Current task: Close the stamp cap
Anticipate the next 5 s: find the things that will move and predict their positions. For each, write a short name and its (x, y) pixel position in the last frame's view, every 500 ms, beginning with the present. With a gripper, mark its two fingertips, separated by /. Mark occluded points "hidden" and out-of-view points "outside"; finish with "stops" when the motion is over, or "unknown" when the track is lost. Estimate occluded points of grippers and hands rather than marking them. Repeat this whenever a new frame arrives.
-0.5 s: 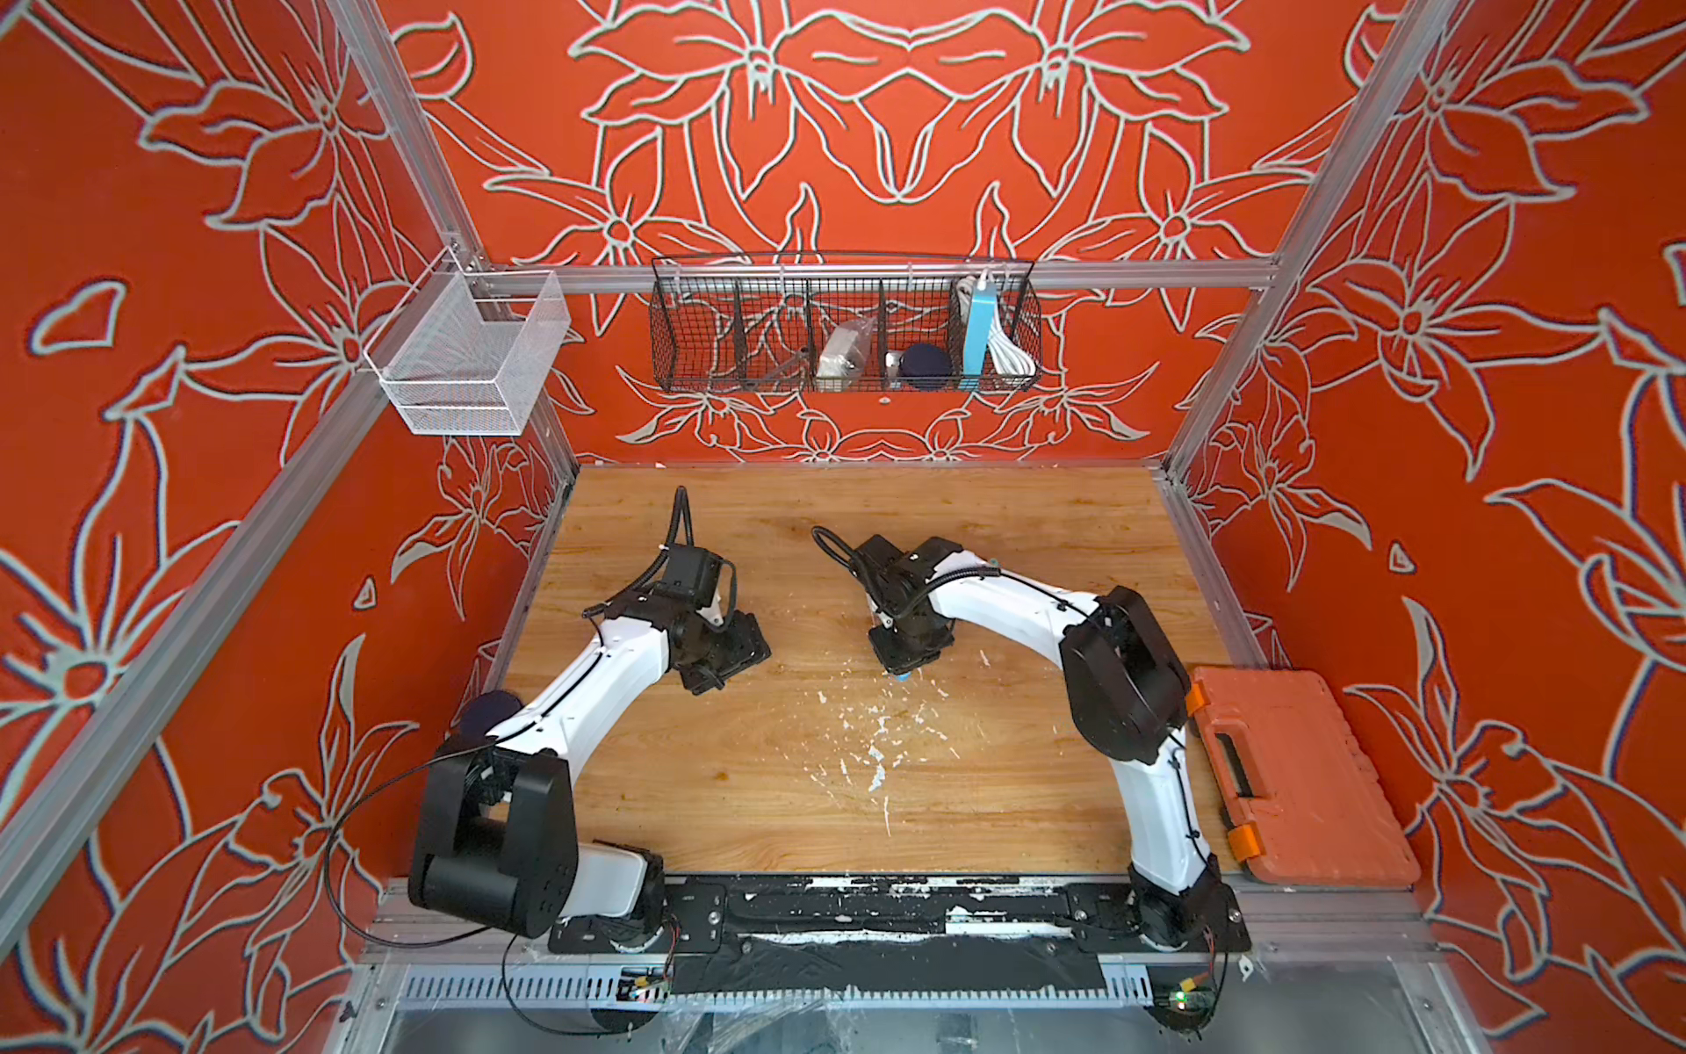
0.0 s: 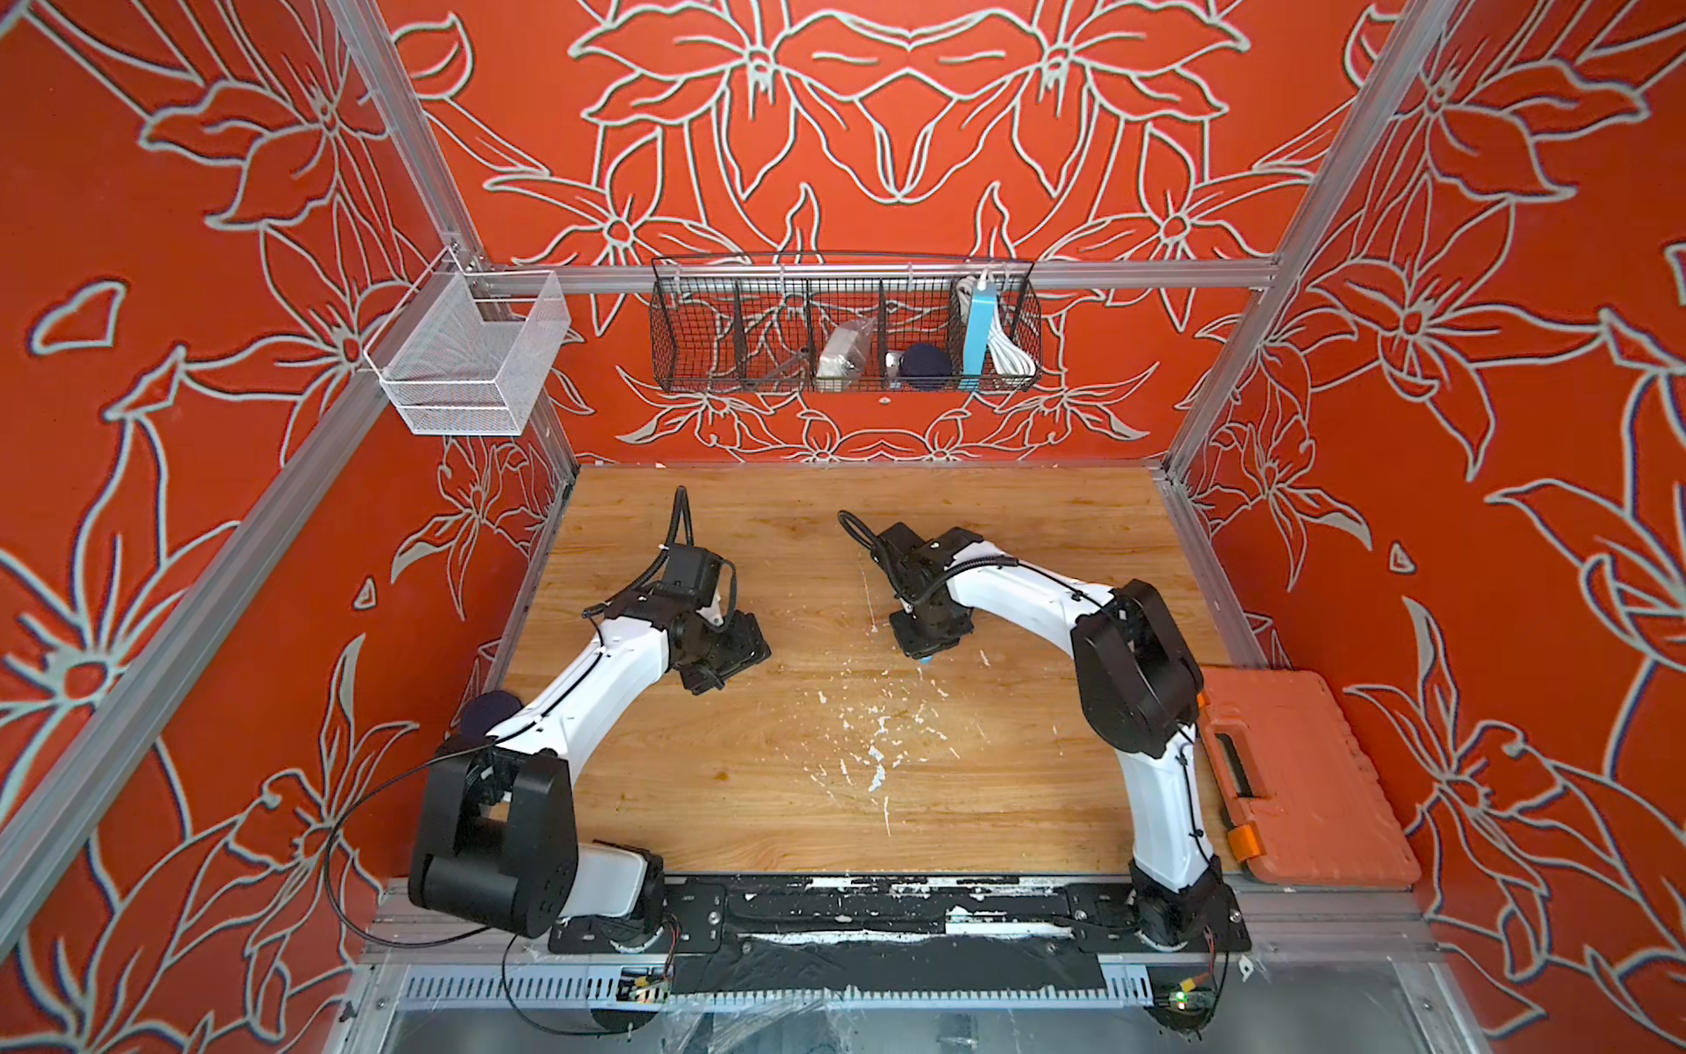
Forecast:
small blue stamp: (922, 656) (924, 644) (926, 632) (898, 617) (883, 610) (878, 602) (875, 590) (879, 581) stops
left gripper: (746, 669)/(767, 651) (748, 664)/(769, 646) (750, 658)/(771, 642) (751, 656)/(772, 640) (753, 647)/(774, 632) (753, 646)/(775, 630) (753, 646)/(775, 630) (755, 648)/(777, 632) (756, 648)/(777, 632) (756, 648)/(777, 632) (753, 632)/(775, 617)
right gripper: (911, 659)/(933, 651) (914, 647)/(935, 639) (916, 635)/(937, 627) (888, 617)/(909, 611) (872, 610)/(893, 605) (867, 602)/(888, 597) (865, 592)/(886, 587) (868, 586)/(889, 581) (867, 583)/(892, 578) (867, 578)/(893, 573) (914, 538)/(940, 530)

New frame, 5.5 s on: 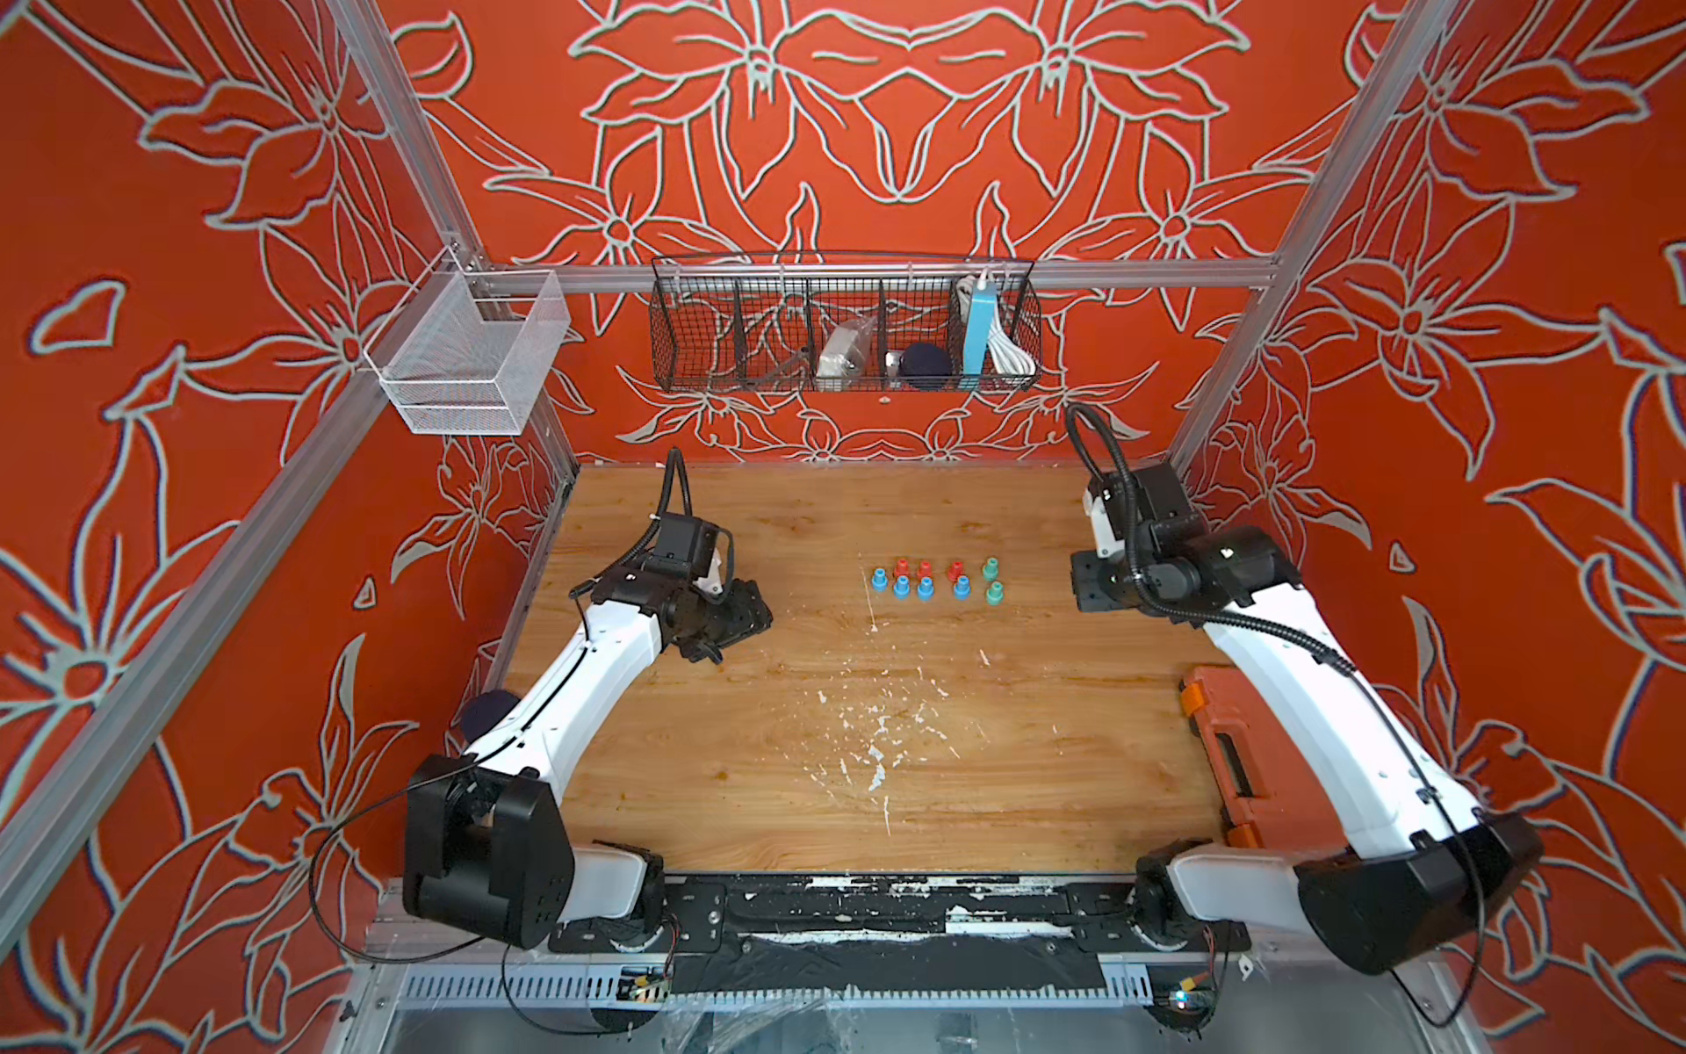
left gripper: (751, 635)/(769, 619) (746, 640)/(764, 622) (722, 675)/(735, 659) (700, 688)/(713, 674) (699, 684)/(709, 663) (703, 676)/(709, 646) (706, 672)/(712, 637) (710, 666)/(714, 627) (716, 666)/(717, 623) stops
right gripper: (1080, 606)/(1080, 585) (1072, 651)/(1072, 630) (1085, 690)/(1085, 667) (1088, 710)/(1088, 682) (1080, 706)/(1080, 672) (1069, 695)/(1069, 657) (1064, 691)/(1065, 652) (1064, 685)/(1066, 645) (1069, 673)/(1072, 631) (1071, 663)/(1075, 621) (1070, 659)/(1075, 617)

